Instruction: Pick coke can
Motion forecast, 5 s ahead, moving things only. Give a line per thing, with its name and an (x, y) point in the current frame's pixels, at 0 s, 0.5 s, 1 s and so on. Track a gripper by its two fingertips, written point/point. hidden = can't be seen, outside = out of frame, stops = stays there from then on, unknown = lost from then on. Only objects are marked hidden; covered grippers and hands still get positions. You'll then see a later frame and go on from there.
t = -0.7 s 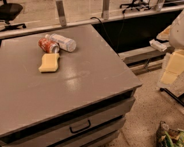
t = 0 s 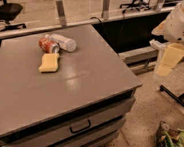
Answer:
robot gripper: (158, 78)/(152, 33) (130, 63)/(128, 25) (103, 48)/(103, 17) (79, 35)/(83, 11) (70, 32)/(76, 10) (65, 34)/(71, 13) (58, 40)/(66, 19) (52, 47)/(61, 25) (50, 53)/(59, 31) (49, 57)/(58, 34) (46, 57)/(56, 34)

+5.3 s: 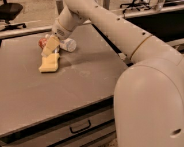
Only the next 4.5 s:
red coke can: (49, 46) (49, 46) (48, 46) (48, 46) (47, 47) (47, 48) (46, 48) (47, 43) (47, 34) (47, 32)
clear plastic bottle: (62, 42) (62, 40) (65, 37) (63, 39) stops
yellow sponge: (49, 63) (50, 63) (49, 62) (47, 61) (45, 61) (43, 61) (42, 62) (44, 59) (46, 53) (51, 57)
robot gripper: (44, 56)/(55, 34) (45, 57)/(55, 36) (45, 58)/(54, 38) (45, 55)/(52, 41) (45, 54)/(50, 43) (45, 53)/(48, 44) (44, 54)/(47, 44) (45, 49)/(49, 40) (45, 40)/(49, 31) (44, 35)/(48, 28)

